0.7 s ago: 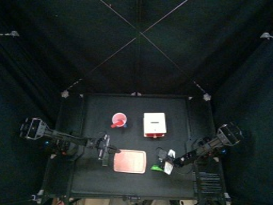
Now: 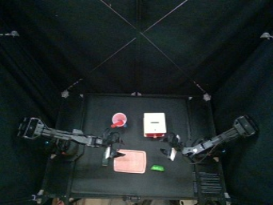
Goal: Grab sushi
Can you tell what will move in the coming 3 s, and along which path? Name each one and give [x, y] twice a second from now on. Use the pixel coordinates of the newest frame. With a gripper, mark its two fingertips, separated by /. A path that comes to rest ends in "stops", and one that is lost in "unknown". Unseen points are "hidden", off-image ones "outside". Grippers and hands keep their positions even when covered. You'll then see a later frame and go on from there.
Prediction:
left gripper: [125, 155]/[124, 144] [109, 158]/[122, 153] [105, 161]/[118, 157] [101, 164]/[113, 160] [98, 167]/[110, 164] stops

